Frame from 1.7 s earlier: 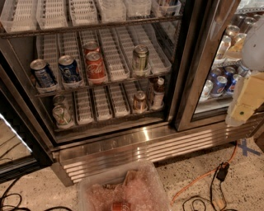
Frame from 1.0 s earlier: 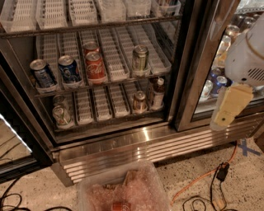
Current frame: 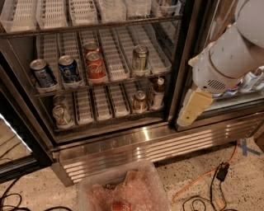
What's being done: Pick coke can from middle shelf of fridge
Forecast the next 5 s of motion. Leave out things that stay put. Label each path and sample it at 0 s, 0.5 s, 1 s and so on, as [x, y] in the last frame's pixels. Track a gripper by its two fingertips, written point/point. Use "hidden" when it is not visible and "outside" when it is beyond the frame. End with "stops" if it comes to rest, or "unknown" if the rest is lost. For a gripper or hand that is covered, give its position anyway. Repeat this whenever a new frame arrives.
robot gripper with yellow fingers: [181, 123]/[190, 63] [168, 117]/[183, 61] [155, 112]/[177, 60] [137, 105]/[162, 60] [124, 102]/[150, 61] [124, 102]/[150, 62] [117, 102]/[143, 64] [106, 102]/[133, 67] [98, 102]/[124, 70] [87, 100]/[112, 67] [86, 98]/[112, 67]

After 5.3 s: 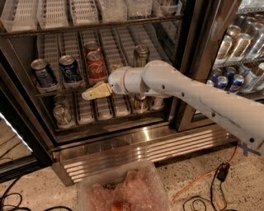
red Coca-Cola can: [96, 67] [96, 67] [96, 67] [96, 67] [96, 67] [95, 67] [94, 68] [93, 67] [92, 64] [92, 63] [90, 66]
robot gripper with yellow fingers: [84, 96]/[113, 66] [81, 93]/[112, 66] [78, 89]/[111, 64] [75, 84]/[108, 61] [76, 82]/[106, 61] [81, 76]/[103, 61] [84, 74]/[101, 62] [83, 73]/[100, 61] [82, 70]/[100, 58] [82, 71]/[99, 58] [80, 75]/[96, 59]

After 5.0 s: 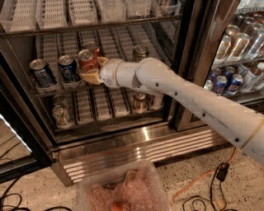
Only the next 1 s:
red Coca-Cola can: [90, 66] [88, 70] [90, 74]
red Coca-Cola can: [93, 56] [95, 62] [96, 67]
robot gripper with yellow fingers: [80, 75]/[96, 59] [80, 82]/[95, 61] [82, 85]/[96, 63]

